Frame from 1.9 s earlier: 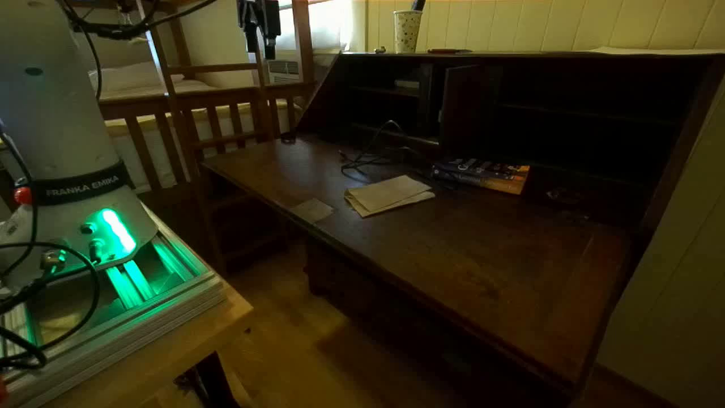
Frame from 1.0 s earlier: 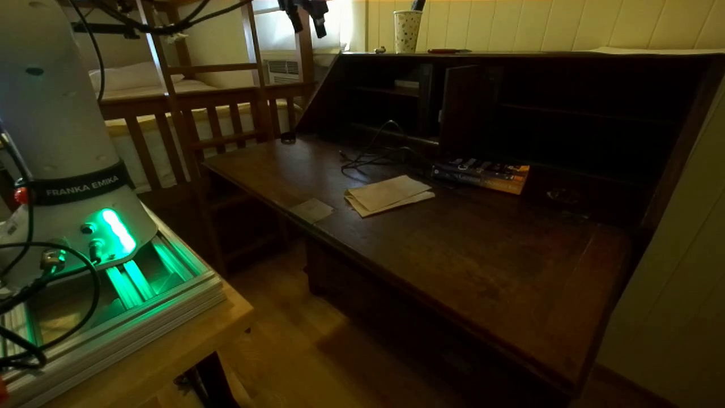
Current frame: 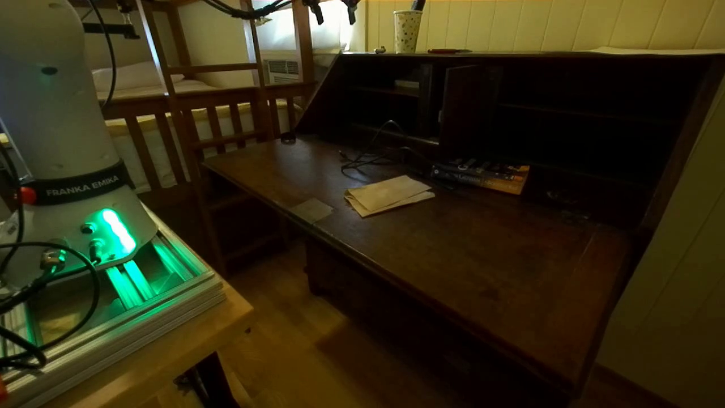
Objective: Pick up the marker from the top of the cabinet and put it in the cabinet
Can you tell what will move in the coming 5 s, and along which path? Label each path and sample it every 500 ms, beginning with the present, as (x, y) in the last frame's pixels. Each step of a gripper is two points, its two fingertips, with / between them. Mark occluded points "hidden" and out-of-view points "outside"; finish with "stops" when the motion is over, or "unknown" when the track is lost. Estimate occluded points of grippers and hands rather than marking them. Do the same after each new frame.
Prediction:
marker: (379, 50) (379, 50) (379, 50) (379, 50) (379, 50) (379, 50) (379, 50) (379, 50) (379, 50) (377, 44) (371, 27)
patterned paper cup: (407, 32) (407, 32) (407, 32) (407, 32) (407, 32) (408, 31) (411, 31) (424, 37) stops
long black object: (412, 19) (412, 19) (412, 19) (412, 19) (412, 19) (414, 19) (419, 19) (438, 43) stops
gripper: (352, 23)/(323, 23) (366, 0)/(339, 0) outside (385, 10)/(358, 11) (381, 24)/(354, 25) (385, 34)/(359, 37) (391, 40)/(366, 44) (392, 41)/(368, 43) (392, 46)/(371, 46) (384, 51)/(375, 50) (380, 40)/(374, 39)

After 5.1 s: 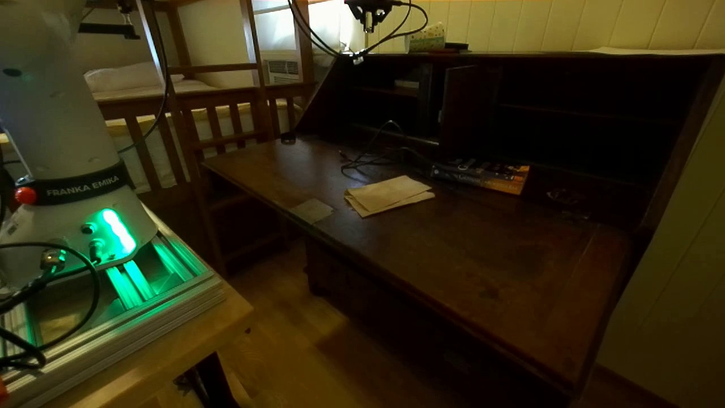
marker: (369, 23) hidden (337, 19) (341, 48) (340, 54) (339, 59) (341, 65) (349, 73) (358, 82) (365, 86) hidden
gripper: (372, 30)/(366, 29) (336, 11)/(328, 8) (341, 15)/(333, 13) (343, 49)/(336, 48) (332, 49)/(326, 45) (329, 63)/(325, 58) (332, 68)/(327, 63) (345, 79)/(341, 75) (361, 84)/(357, 81) (369, 87)/(364, 84) (371, 87)/(366, 85)

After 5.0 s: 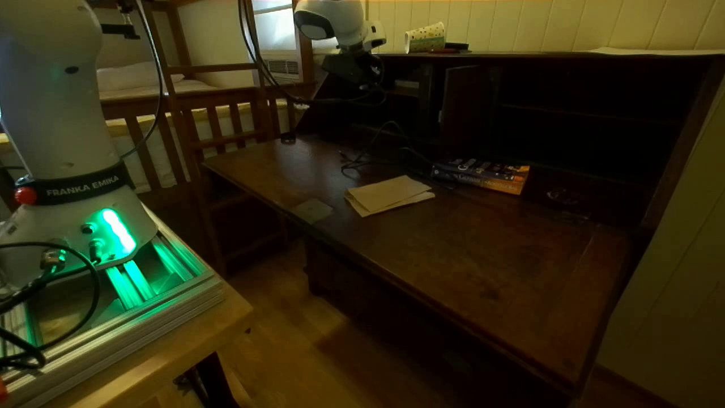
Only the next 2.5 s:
gripper: (371, 87)/(366, 85) (370, 85)/(365, 83) (374, 87)/(368, 85) (377, 86)/(372, 84) (381, 86)/(370, 83) (388, 80)/(367, 74)

